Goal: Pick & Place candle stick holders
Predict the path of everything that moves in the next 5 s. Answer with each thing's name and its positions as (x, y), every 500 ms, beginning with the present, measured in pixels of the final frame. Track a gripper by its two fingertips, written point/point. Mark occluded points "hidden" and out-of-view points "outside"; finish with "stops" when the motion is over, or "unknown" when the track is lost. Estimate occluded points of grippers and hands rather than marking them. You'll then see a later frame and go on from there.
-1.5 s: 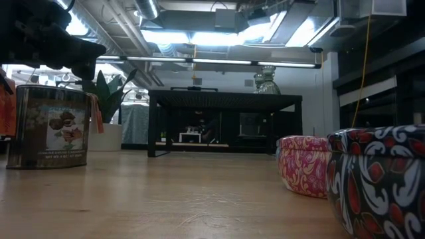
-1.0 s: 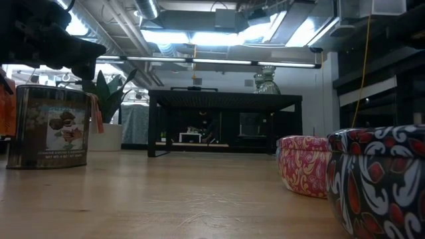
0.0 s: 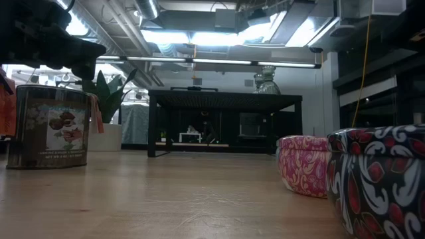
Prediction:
ribbed glass candlestick holder: hidden hidden hidden (371, 76) (335, 76) (303, 76) (289, 76) (277, 77) stops
robot's right gripper: outside outside outside (414, 36)/(408, 39) (330, 45)/(327, 46) (298, 46)/(296, 46) (283, 56)/(282, 56) (281, 60)/(280, 60) (279, 60)/(278, 60) stops

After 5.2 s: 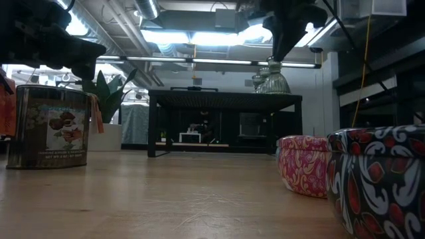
robot's right gripper: (278, 57)/(275, 57) (287, 37)/(284, 38) (299, 39)/(290, 45) (322, 57)/(300, 61) (316, 92)/(292, 92) (306, 119)/(283, 116) (311, 125)/(285, 124) (318, 158)/(288, 148) (321, 166)/(290, 153) (277, 138)/(258, 133) (311, 84)/(281, 98)

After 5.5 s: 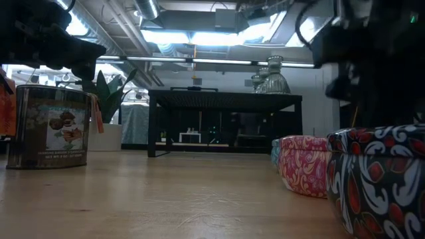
blue patterned candle tin: (297, 155) (211, 154) (196, 154) stops
robot's left gripper: (103, 50)/(103, 50) (103, 50)/(103, 50) (103, 50)/(103, 50) (103, 50)/(103, 50) (102, 49)/(102, 49) (103, 49)/(102, 49) (106, 54)/(106, 54) (107, 62)/(106, 59) (110, 23)/(101, 11) (141, 26)/(128, 13) (176, 39)/(162, 31)
robot's right gripper: (367, 144)/(366, 144) (241, 132)/(241, 132) (289, 55)/(288, 55) (308, 30)/(308, 30) (332, 44)/(332, 44) (343, 54)/(343, 54) (324, 73)/(324, 73) (336, 54)/(336, 54) (341, 53)/(340, 53) (341, 63)/(341, 63) (343, 75)/(343, 75)

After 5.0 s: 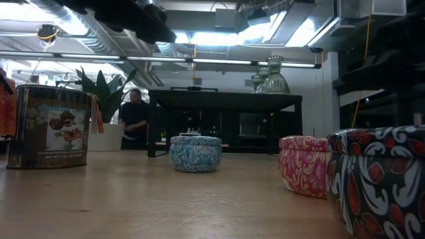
blue patterned candle tin: (196, 154) (196, 154) (196, 154) (195, 153) (192, 153) (186, 153) (181, 153) (190, 92) (191, 39) (193, 41) (209, 76)
robot's left gripper: (176, 39)/(162, 31) (192, 54)/(179, 51) (193, 93)/(173, 89) (198, 128)/(173, 123) (198, 145)/(176, 154) (195, 146)/(173, 153) (190, 162)/(177, 169) (201, 104)/(193, 91) (195, 45)/(198, 24) (195, 51)/(198, 41) (211, 84)/(218, 82)

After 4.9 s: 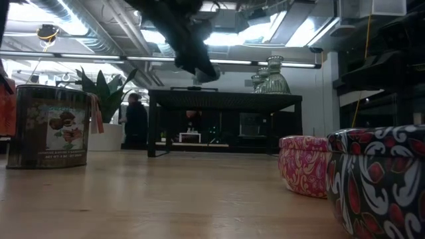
blue patterned candle tin: (207, 72) (219, 92) (225, 96) (229, 96) hidden hidden hidden hidden hidden hidden hidden
robot's left gripper: (208, 80)/(214, 78) (222, 94)/(229, 94) (226, 100)/(232, 101) (227, 99)/(233, 101) (219, 86)/(225, 88) (226, 42)/(226, 33) (218, 44)/(215, 25) (169, 88)/(163, 69) (178, 80)/(152, 50) (238, 20)/outside (257, 6)/outside

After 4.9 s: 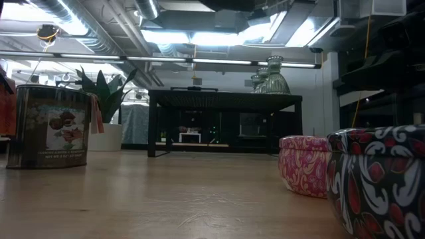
pink patterned candle tin: (317, 167) (317, 167) (317, 167) (317, 167) (317, 167) (316, 166) (303, 156) (283, 119) (262, 62) (241, 16) (231, 21)
robot's left gripper: (254, 6)/outside (299, 35)/(271, 27) (336, 97)/(319, 95) (336, 137)/(315, 142) (347, 170)/(327, 193) (343, 171)/(335, 184) (319, 162)/(311, 168) (298, 135)/(284, 134) (282, 63)/(269, 46) (255, 28)/(241, 8) (244, 39)/(231, 22)

